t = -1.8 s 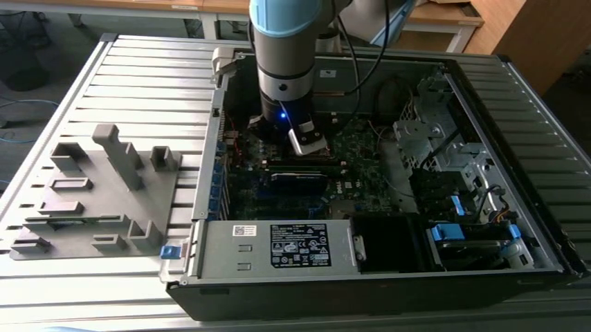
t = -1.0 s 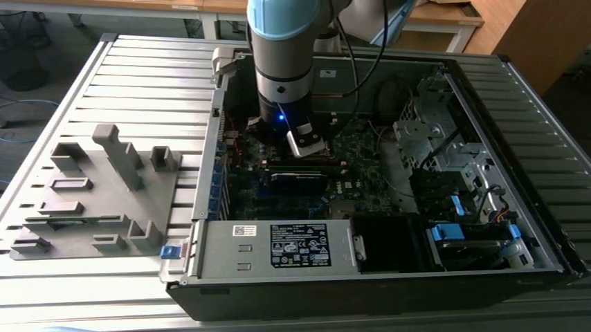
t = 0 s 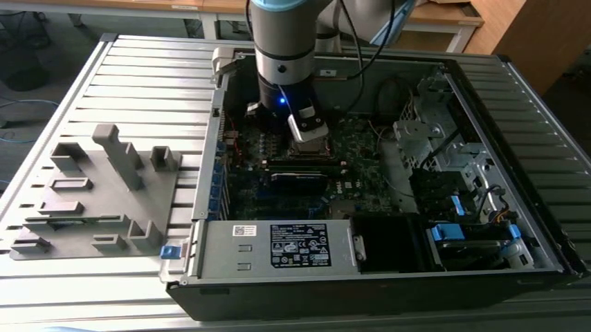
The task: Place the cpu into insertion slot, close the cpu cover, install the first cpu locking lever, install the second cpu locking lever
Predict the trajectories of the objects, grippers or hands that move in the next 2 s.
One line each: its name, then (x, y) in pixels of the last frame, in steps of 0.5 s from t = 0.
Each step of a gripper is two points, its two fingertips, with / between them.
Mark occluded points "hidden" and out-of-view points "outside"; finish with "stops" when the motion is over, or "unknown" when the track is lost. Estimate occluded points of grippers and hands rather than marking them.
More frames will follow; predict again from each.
gripper: (289, 147)/(289, 147) (290, 143)/(289, 143) (296, 143)/(296, 143) (308, 143)/(308, 143) (316, 142)/(316, 142)

